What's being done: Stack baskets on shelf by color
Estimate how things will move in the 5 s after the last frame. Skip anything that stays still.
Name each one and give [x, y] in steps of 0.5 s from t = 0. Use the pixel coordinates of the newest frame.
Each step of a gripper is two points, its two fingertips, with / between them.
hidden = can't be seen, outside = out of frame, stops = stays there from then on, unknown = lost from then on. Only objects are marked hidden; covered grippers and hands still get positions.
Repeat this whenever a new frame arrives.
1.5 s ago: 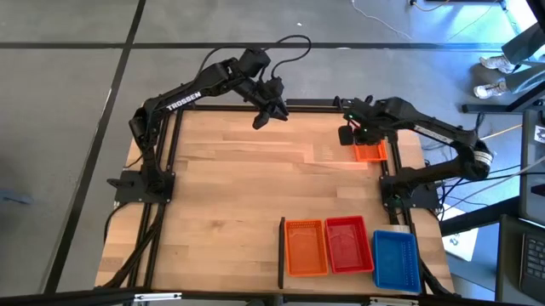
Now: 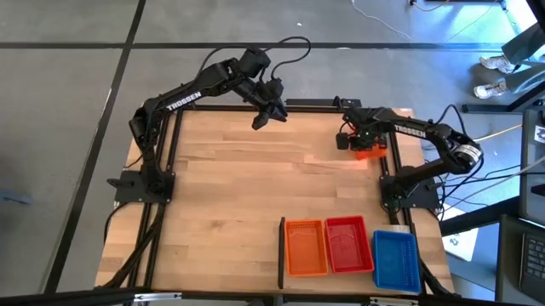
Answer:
orange plastic basket: [368, 140] [368, 140] [367, 140] [367, 140] [367, 140] [367, 136] [361, 129] [343, 141] [321, 166] [298, 191] [322, 162]
robot's left gripper: [288, 116]/[287, 120] [288, 116]/[287, 120] [288, 116]/[287, 120] [288, 116]/[287, 120] [288, 116]/[287, 120] [287, 117]/[286, 121] [281, 120]/[280, 125] [273, 111]/[272, 115] [269, 114]/[268, 118] [262, 117]/[260, 121] [250, 130]/[247, 134]
robot's right gripper: [354, 151]/[358, 151] [353, 145]/[357, 146] [353, 149]/[356, 149] [352, 143]/[355, 143] [352, 145]/[355, 145] [354, 148]/[354, 148] [353, 131]/[353, 131] [338, 150]/[338, 150] [324, 172]/[324, 172] [290, 212]/[290, 212] [321, 186]/[322, 186]

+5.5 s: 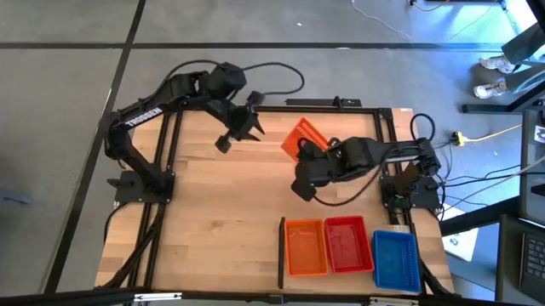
orange plastic basket: [307, 144] [307, 144] [308, 141] [309, 139] [309, 138] [310, 136] [305, 131] [296, 151] [289, 197] [296, 232] [305, 243]
robot's left gripper: [263, 134]/[260, 139] [278, 147]/[274, 152] [287, 145]/[283, 149] [293, 137]/[289, 141] [292, 138]/[290, 140] [291, 141]/[290, 141] [284, 134]/[284, 134] [272, 141]/[272, 141] [260, 190]/[260, 190] [276, 215]/[276, 215] [281, 226]/[281, 226]
robot's right gripper: [308, 169]/[309, 168] [307, 167]/[307, 166] [307, 164]/[307, 163] [306, 163]/[306, 163] [306, 163]/[307, 163] [305, 166]/[307, 163] [302, 172]/[306, 166] [319, 182]/[321, 174] [333, 171]/[335, 162] stops

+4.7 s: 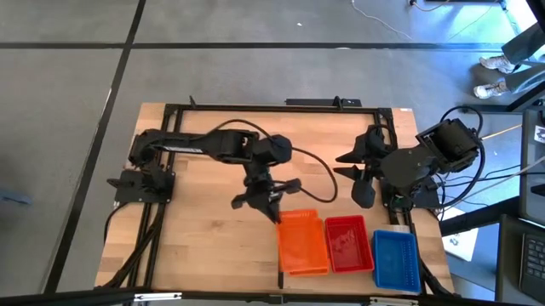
robot's left gripper: [278, 223]/[278, 223] [285, 225]/[285, 225] [290, 227]/[290, 227] [289, 227]/[289, 227] [292, 224]/[290, 225] [294, 225]/[290, 227] [294, 209]/[290, 211] [271, 179]/[268, 183] [231, 162]/[231, 163] [193, 163]/[192, 163] [181, 154]/[181, 154]
robot's right gripper: [334, 170]/[336, 161] [334, 170]/[336, 162] [334, 175]/[337, 166] [336, 200]/[335, 191] [335, 208]/[332, 199] [335, 208]/[333, 199] [340, 207]/[338, 197] [342, 200]/[341, 196] [339, 180]/[339, 180] [331, 159]/[331, 159] [327, 163]/[327, 163]

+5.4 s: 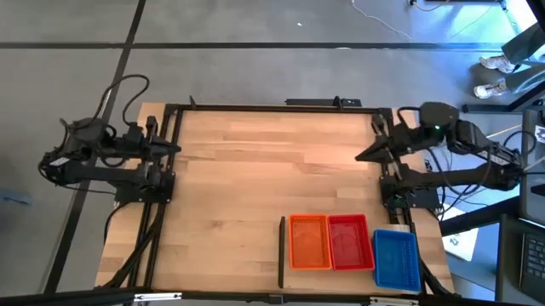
robot's left gripper: [183, 149]/[183, 149] [176, 150]/[176, 150] [186, 154]/[186, 154] [199, 158]/[199, 158] [212, 161]/[212, 161] [216, 166]/[216, 166] stops
robot's right gripper: [353, 160]/[353, 160] [379, 163]/[379, 163] [394, 163]/[394, 163] [374, 163]/[374, 163] [349, 166]/[349, 166] [343, 168]/[343, 168] stops

